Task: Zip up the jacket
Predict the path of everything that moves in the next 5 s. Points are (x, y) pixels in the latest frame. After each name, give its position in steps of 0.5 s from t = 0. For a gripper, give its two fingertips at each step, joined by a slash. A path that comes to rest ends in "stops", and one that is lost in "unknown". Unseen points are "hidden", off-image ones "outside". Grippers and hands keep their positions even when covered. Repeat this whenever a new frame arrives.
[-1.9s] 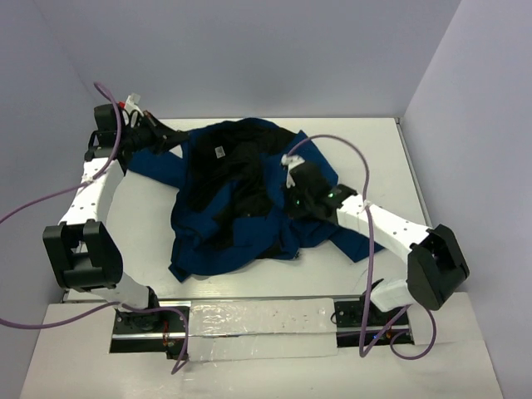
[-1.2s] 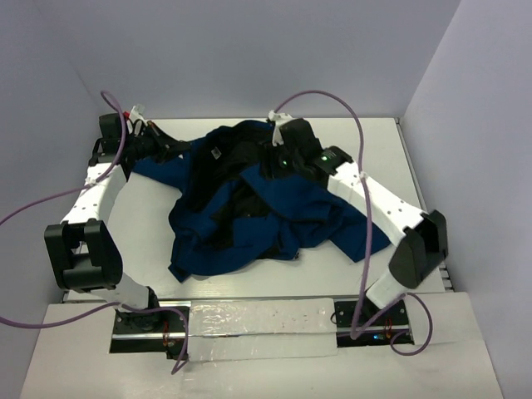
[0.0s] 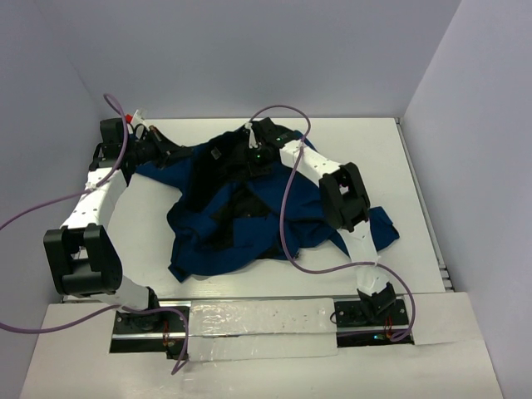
robot's left gripper: (191, 153)/(191, 153) (191, 153)/(191, 153) (203, 166)/(203, 166) (223, 174)/(223, 174) (228, 159)/(228, 159) (229, 152)/(229, 152) stops
robot's right gripper: (246, 180)/(249, 179) (250, 177)/(250, 177) (265, 168)/(265, 168) (273, 160)/(273, 160) (278, 155)/(278, 155) (280, 143)/(280, 143) (263, 149)/(263, 149) (249, 155)/(249, 155) (247, 153)/(247, 153) (245, 155)/(245, 155) (242, 158)/(242, 158)

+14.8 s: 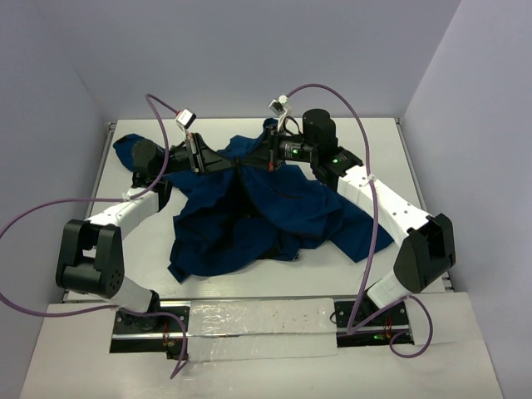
robot's left gripper: (236, 163)/(236, 163) (237, 162)/(237, 162) (239, 162)/(239, 162) (241, 160)/(241, 160) (242, 161)/(242, 161) (241, 163)/(241, 163) (230, 161)/(236, 158) (217, 133)/(227, 125) (236, 139)/(237, 128) (244, 140)/(244, 128) (244, 135)/(244, 123)
robot's right gripper: (241, 160)/(241, 160) (242, 156)/(242, 156) (244, 155)/(244, 155) (246, 153)/(246, 153) (246, 153)/(246, 153) (246, 152)/(246, 152) (250, 128)/(250, 128) (251, 126)/(251, 126) stops

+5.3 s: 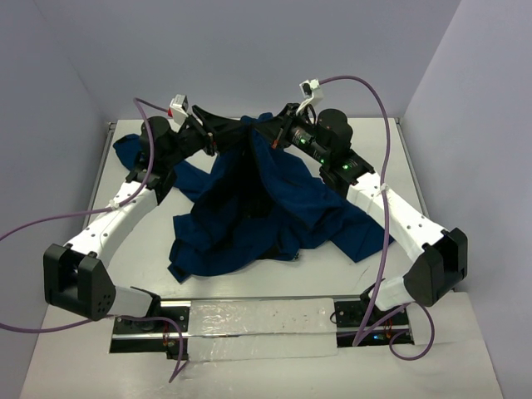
blue jacket: (256, 195) (256, 195) (256, 195) (256, 195) (256, 195) (256, 195) (256, 194) (260, 185) (269, 159) (279, 151) (275, 154)
robot's left gripper: (243, 132)/(243, 122) (243, 132)/(243, 124) (245, 131)/(244, 125) (244, 129)/(243, 125) (245, 127)/(244, 125) (243, 125)/(243, 125) (242, 124)/(242, 124) (242, 134)/(242, 134) (241, 169)/(241, 169) (223, 217)/(223, 217) (205, 209)/(205, 209)
robot's right gripper: (255, 124)/(255, 124) (255, 124)/(255, 124) (255, 124)/(255, 124) (255, 124)/(255, 124) (254, 125)/(254, 125) (254, 125)/(254, 125) (255, 120)/(255, 120) (275, 88)/(275, 88) (308, 19)/(308, 19) (355, 14)/(355, 14) (354, 25)/(354, 25)

